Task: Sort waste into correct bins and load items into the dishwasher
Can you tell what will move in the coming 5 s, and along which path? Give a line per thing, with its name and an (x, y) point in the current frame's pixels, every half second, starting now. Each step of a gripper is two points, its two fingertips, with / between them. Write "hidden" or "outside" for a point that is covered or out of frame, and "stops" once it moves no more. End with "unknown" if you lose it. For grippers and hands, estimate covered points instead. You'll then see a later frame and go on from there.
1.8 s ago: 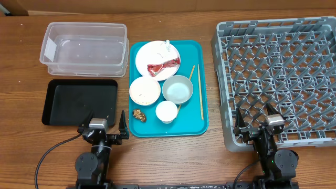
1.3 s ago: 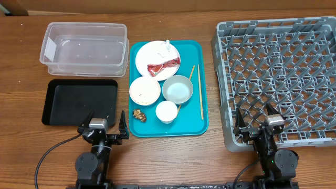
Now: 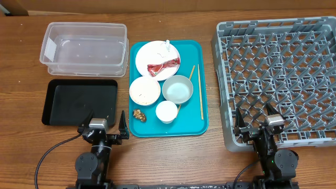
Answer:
red wrapper: (163, 66) (163, 66) (163, 66) (163, 66) (163, 66) (163, 66) (163, 66) (164, 64) (165, 60) (165, 56) (147, 45)
robot's left gripper: (95, 111)/(123, 112) (95, 112)/(122, 112) (92, 104)/(120, 103) (96, 93)/(125, 91) (97, 84)/(126, 82) (133, 46)/(159, 55) (149, 57)/(171, 67) (156, 64)/(170, 70) (161, 64)/(167, 67) (163, 67)/(163, 67) (148, 39)/(148, 40)
robot's right gripper: (238, 107)/(267, 103) (243, 105)/(269, 105) (247, 97)/(275, 99) (241, 91)/(269, 95) (241, 93)/(270, 97) (241, 93)/(270, 97) (241, 94)/(270, 98) (241, 95)/(270, 99) stops

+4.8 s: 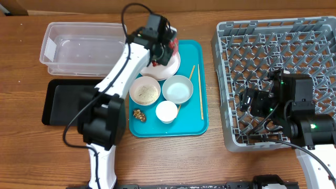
red wrapper: (165, 53) (119, 32) (110, 48) (112, 54) (112, 55) (112, 55) (112, 55) hidden hidden hidden (112, 55)
crumpled white napkin: hidden (164, 49) (164, 49) (164, 49) hidden hidden (166, 50) hidden hidden hidden (89, 61)
robot's left gripper: (162, 53)/(162, 53) (116, 33)/(116, 33) (103, 41)/(111, 41) (123, 27)/(142, 29) (156, 34)/(177, 40) (157, 48)/(174, 53) (164, 55)/(164, 55) (148, 47)/(148, 47) (98, 44)/(98, 44) (94, 57)/(100, 57) (93, 55)/(111, 53)

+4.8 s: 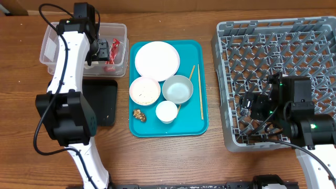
white cup: (166, 112) (166, 112) (166, 112) (166, 112) (166, 112) (171, 107) (180, 91) (192, 67) (196, 66) (204, 72) (206, 73)
robot's left gripper: (89, 59)/(105, 58) (109, 70)/(125, 70) (126, 92)/(144, 96) (129, 95)/(156, 103) (151, 105)/(166, 110) (158, 116)/(159, 116) (174, 86)/(174, 86) (186, 62)/(186, 62) (190, 67)/(190, 67) (200, 73)/(200, 73) (200, 72)/(200, 72)
robot's right gripper: (241, 101)/(270, 106) (241, 101)/(270, 106) (241, 101)/(270, 106) (241, 101)/(270, 106) (241, 101)/(270, 106) (241, 101)/(270, 106) (255, 87)/(285, 96) (205, 81)/(218, 69) (202, 86)/(208, 67) (202, 86)/(207, 67) (202, 87)/(206, 70)

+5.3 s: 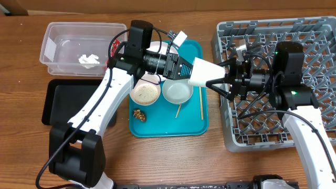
white cup: (206, 74) (206, 74) (217, 76) (281, 91) (324, 105) (317, 110) stops
grey bowl: (177, 89) (177, 89) (177, 89) (177, 89) (177, 89) (177, 89) (177, 89) (177, 89) (177, 89) (180, 90) (213, 45)
robot's left gripper: (200, 73)/(200, 73) (199, 73)/(202, 71) (148, 79)/(161, 72) (108, 78)/(132, 73) (106, 79)/(131, 74) (106, 79)/(131, 74) (106, 79)/(131, 74) (102, 82)/(127, 77) (87, 91)/(114, 82) stops
robot's right gripper: (203, 85)/(206, 71) (203, 84)/(205, 73) (215, 82)/(227, 81) (308, 78)/(325, 90) (319, 102)/(333, 116) (309, 99)/(331, 120) (302, 92)/(322, 113) (223, 60)/(248, 63) (190, 86)/(204, 86) (196, 94)/(196, 94) (233, 49)/(233, 49)

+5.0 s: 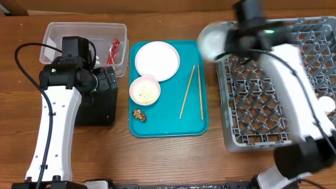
grey bowl: (216, 42) (276, 15) hidden hidden hidden hidden hidden (289, 66) stops
robot's left gripper: (86, 91)/(113, 82) (86, 90)/(113, 81) (86, 89)/(113, 80) (86, 89)/(113, 80) (86, 89)/(113, 80) (86, 90)/(113, 80) (86, 90)/(113, 80) (86, 90)/(113, 81) (86, 90)/(113, 81) (89, 91)/(116, 82) (132, 84)/(158, 85)
robot's right gripper: (241, 43)/(241, 43) outside outside outside (326, 64)/(326, 64) (318, 68)/(318, 68) (292, 82)/(299, 84) (273, 65)/(291, 71) (210, 54)/(228, 57) (186, 79)/(205, 80) (206, 82)/(223, 84)

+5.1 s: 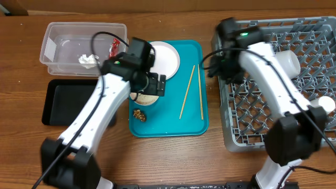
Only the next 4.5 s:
pale pink bowl: (145, 91) (145, 91) (145, 91) (137, 90) (117, 90) (97, 98) (89, 95) (88, 88) (88, 85) (87, 83)
portion of rice: (145, 94) (145, 94) (145, 94) (137, 93) (116, 93) (95, 101) (85, 103) (86, 108) stops
robot's left gripper: (137, 87)/(162, 89) (153, 93)/(171, 96) (161, 97)/(161, 97) (159, 89)/(159, 89) (127, 88)/(127, 88) (107, 93)/(107, 93) (94, 89)/(94, 89) (92, 86)/(92, 86) (91, 85)/(91, 85) (89, 83)/(89, 83)
robot's right gripper: (214, 77)/(232, 81) (242, 73)/(261, 79) stops

